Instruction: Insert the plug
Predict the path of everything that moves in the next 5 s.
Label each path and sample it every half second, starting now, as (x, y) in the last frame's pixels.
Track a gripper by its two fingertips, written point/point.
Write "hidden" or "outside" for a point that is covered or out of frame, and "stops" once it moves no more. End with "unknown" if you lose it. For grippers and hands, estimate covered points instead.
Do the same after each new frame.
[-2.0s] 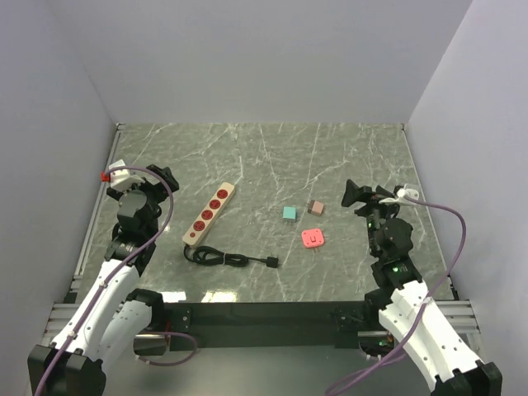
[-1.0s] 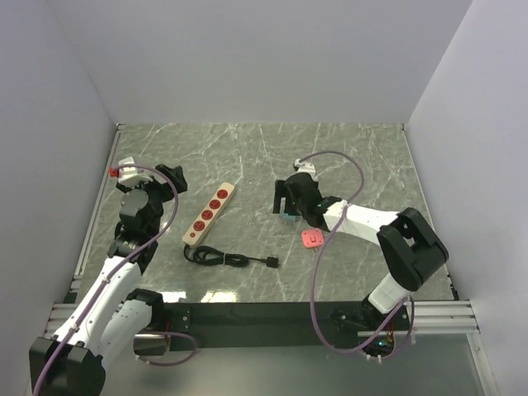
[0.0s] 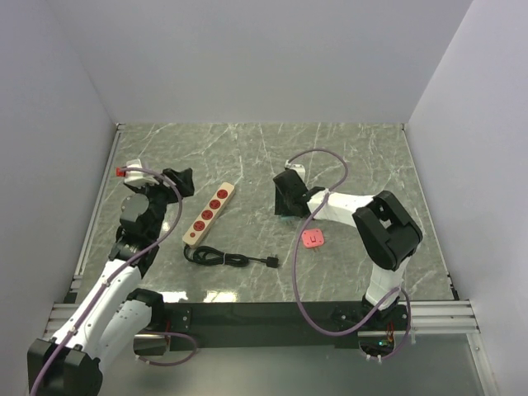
teal plug adapter: (288, 214) (268, 183) (250, 180) (244, 182) (246, 185) (252, 198) (257, 213) (258, 213) (256, 213) (255, 210) (275, 184)
robot's left gripper: (164, 174)/(190, 169) (213, 178)/(236, 186) (235, 179)/(255, 189) (244, 181)/(255, 185) (251, 188)/(256, 191) (256, 203)/(259, 208) (259, 215)/(260, 222) (259, 215)/(260, 222) (259, 216)/(260, 223) (256, 206)/(260, 225) (218, 182)/(238, 189)
robot's right gripper: (279, 209)/(291, 209) (261, 168)/(273, 170) (242, 174)/(252, 175) (238, 173)/(248, 175) (239, 179)/(256, 177) (261, 201)/(269, 180) (257, 222)/(259, 201) (256, 221)/(256, 206) (256, 220)/(256, 208) (256, 209)/(257, 202) (278, 183)/(281, 177)

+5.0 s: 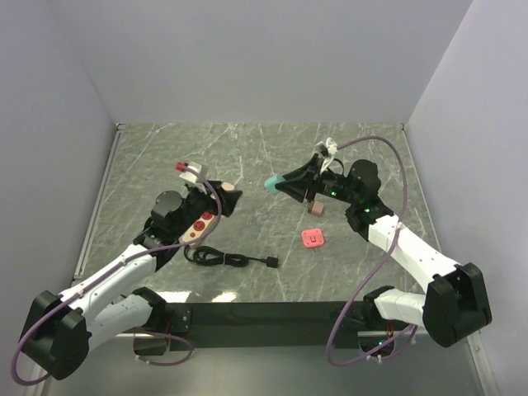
teal plug adapter: (275, 184) (282, 185) (282, 185) (282, 185) (283, 185) (288, 182) (281, 185) (273, 186) (272, 186) (259, 191) hidden
beige power strip with red sockets: (210, 215) (210, 215) (210, 215) (211, 215) (214, 216) (222, 207) (227, 188) (233, 186) (239, 189) stops
robot's left gripper: (222, 183)/(241, 191) (195, 195)/(218, 193) (199, 204)/(223, 203) (203, 209)/(223, 209) (210, 207)/(221, 208) (217, 198)/(229, 198) (223, 181)/(234, 178) (229, 181)/(242, 177) (233, 188)/(251, 184) (211, 199)/(231, 194) (197, 197)/(218, 191)
robot's right gripper: (276, 184)/(279, 178) (284, 185)/(287, 179) (285, 185)/(288, 179) (284, 185)/(288, 179) (285, 185)/(289, 179) (288, 181)/(293, 177) (280, 184)/(286, 180) (270, 185)/(277, 182) (270, 184)/(277, 182) (254, 188)/(262, 188) (238, 188)/(246, 188)

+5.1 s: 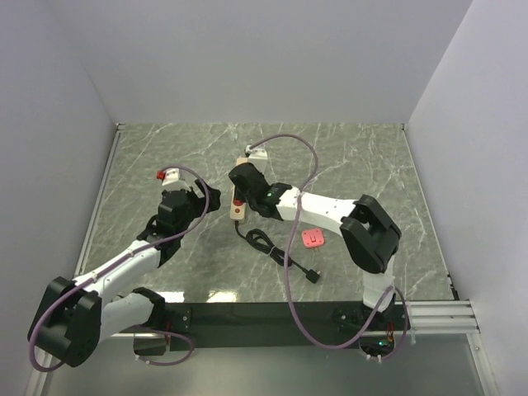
robot's right gripper: (238, 188)/(246, 188) (241, 193)/(249, 193) (239, 194)/(247, 194) (238, 194)/(246, 195) (238, 195)/(246, 194) (237, 196)/(245, 196) stops

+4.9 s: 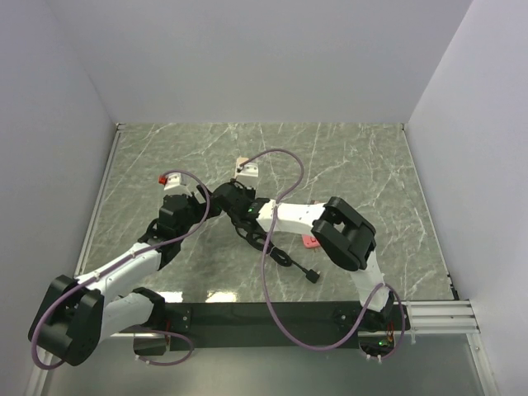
pink square plug adapter: (313, 238) (313, 238) hidden (313, 238) (312, 238) (310, 238) (301, 234) (282, 211) (263, 203) stops
robot's left gripper: (198, 204)/(220, 198) (195, 203)/(217, 196) (192, 202)/(215, 195) (193, 201)/(216, 195) (199, 201)/(221, 197) (200, 203)/(223, 199) (213, 199)/(236, 201) (243, 210)/(262, 222) (246, 203)/(266, 210) (253, 205)/(258, 206) (259, 206)/(263, 208)
robot's right gripper: (236, 199)/(244, 200) (227, 225)/(250, 220) (232, 208)/(258, 202) (293, 218)/(319, 221) (298, 231)/(323, 234) (300, 231)/(321, 234) (290, 228)/(310, 230) (270, 202)/(289, 204) (248, 197)/(266, 199) (245, 194)/(263, 197) (253, 193)/(270, 193)

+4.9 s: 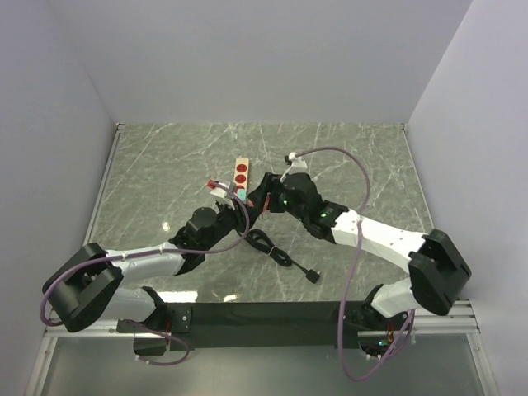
pink square plug adapter: (259, 204) (267, 217) (267, 235) (267, 241) (264, 240) (259, 236) (261, 237) (263, 230) (284, 190) (289, 186) (291, 185)
robot's left gripper: (257, 207)/(261, 208) (263, 219)/(266, 222) (267, 239)/(268, 244) (266, 242)/(266, 246) (264, 236)/(267, 248) (265, 236)/(267, 249) (266, 243)/(267, 250) (266, 236)/(268, 254) (254, 215)/(267, 234) (225, 194)/(248, 198) (228, 194)/(249, 197)
robot's right gripper: (251, 194)/(268, 195) (273, 186)/(291, 173) (270, 234)/(275, 214) (268, 241)/(269, 235) (265, 242)/(265, 237) (261, 234)/(262, 230) (262, 235)/(262, 231) (264, 228)/(264, 225) (285, 189)/(287, 186) (294, 184)/(296, 182) (294, 184)/(296, 182)

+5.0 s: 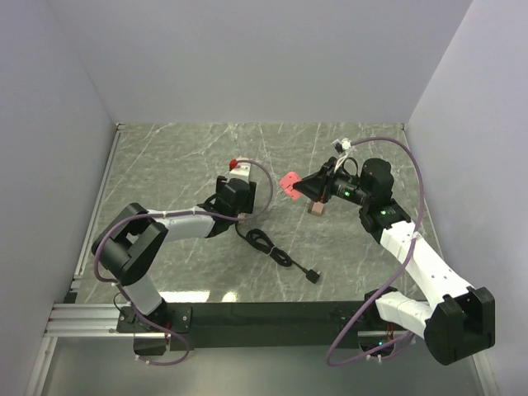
beige power strip with red sockets: (240, 190) (243, 191) (259, 205) (266, 209) stops
robot's left gripper: (229, 194)/(248, 198) (238, 197)/(245, 199) (251, 211)/(256, 215) (258, 215)/(264, 218) (261, 215)/(269, 219) stops
robot's right gripper: (294, 184)/(296, 182) (296, 182)/(299, 180) (299, 186)/(303, 185) (294, 184)/(299, 184) (289, 179)/(293, 180) (285, 175)/(289, 176) (283, 179)/(287, 180) (283, 178)/(288, 179) (285, 177)/(289, 178) (280, 175)/(284, 176) (283, 178)/(287, 179)

